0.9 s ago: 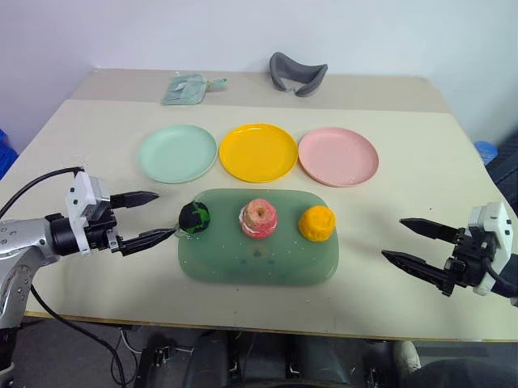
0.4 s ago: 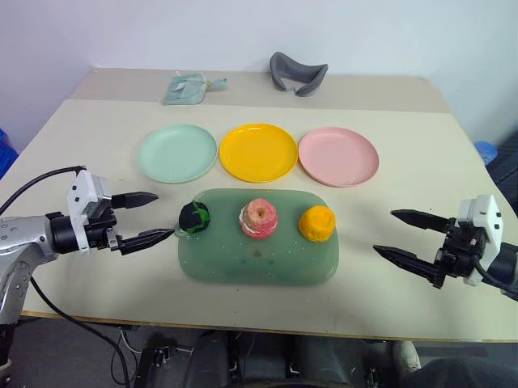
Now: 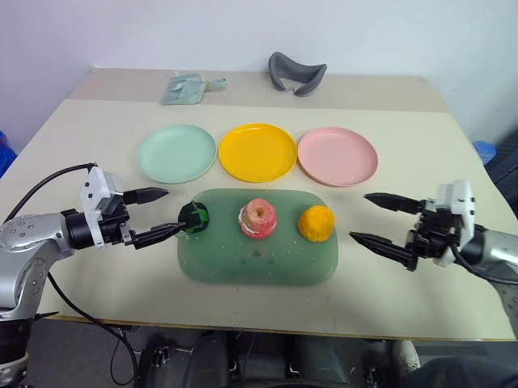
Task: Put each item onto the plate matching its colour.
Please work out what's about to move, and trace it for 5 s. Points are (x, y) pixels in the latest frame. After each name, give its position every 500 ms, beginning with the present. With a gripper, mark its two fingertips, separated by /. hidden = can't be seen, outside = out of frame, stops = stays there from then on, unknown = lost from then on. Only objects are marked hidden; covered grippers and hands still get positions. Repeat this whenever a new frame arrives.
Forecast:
black and green lump: (194, 217) (194, 217) (195, 218) (177, 179) (159, 139) (167, 145) (169, 156) (169, 156) (169, 156) (168, 156) (162, 157)
pink apple-shaped item: (258, 218) (258, 218) (258, 218) (258, 218) (258, 218) (258, 218) (258, 218) (258, 217) (258, 213) (289, 152) (335, 148)
left gripper: (169, 192)/(187, 223) (183, 197)/(204, 223) (195, 204)/(214, 228) (174, 168)/(193, 183) (152, 132)/(172, 138) (160, 139)/(199, 146) (180, 180)/(200, 214) (183, 190)/(202, 226) (184, 192)/(203, 228) (186, 188)/(206, 223) (184, 189)/(205, 224)
right gripper: (363, 196)/(349, 234) (299, 192)/(294, 234) (288, 180)/(282, 221) (287, 172)/(278, 212) (285, 163)/(274, 203) (286, 162)/(273, 200) (263, 185)/(255, 224) (258, 189)/(250, 225) (257, 190)/(251, 219) (292, 128)/(278, 150) (324, 116)/(305, 131)

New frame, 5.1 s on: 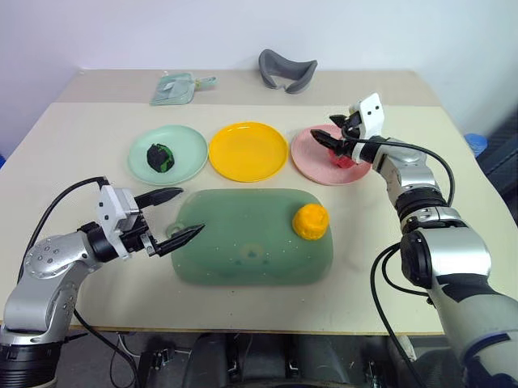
pink apple-shaped item: (345, 151) (354, 151) (358, 151) (359, 151) (359, 151) (359, 151) (359, 151) (359, 151) (353, 150) (356, 151) (360, 152)
yellow lump: (311, 221) (313, 222) (315, 222) (312, 224) (309, 226) (306, 228) (305, 226) (274, 141) (244, 158) (247, 159) (250, 159)
left gripper: (184, 189)/(205, 224) (191, 196)/(208, 234) (200, 207)/(212, 249) (203, 210)/(214, 252) (205, 209)/(215, 251) (207, 208)/(218, 249) (210, 207)/(221, 249) (193, 176)/(219, 201) (176, 180)/(210, 196) (172, 184)/(203, 206) (168, 188)/(196, 215)
right gripper: (329, 117)/(310, 131) (326, 148)/(310, 165) (319, 192)/(307, 216) (313, 204)/(303, 230) (310, 209)/(298, 237) (306, 211)/(295, 241) (306, 212)/(295, 237) (282, 130)/(261, 149) (253, 142)/(231, 166) (315, 166)/(290, 189) (377, 189)/(348, 213)

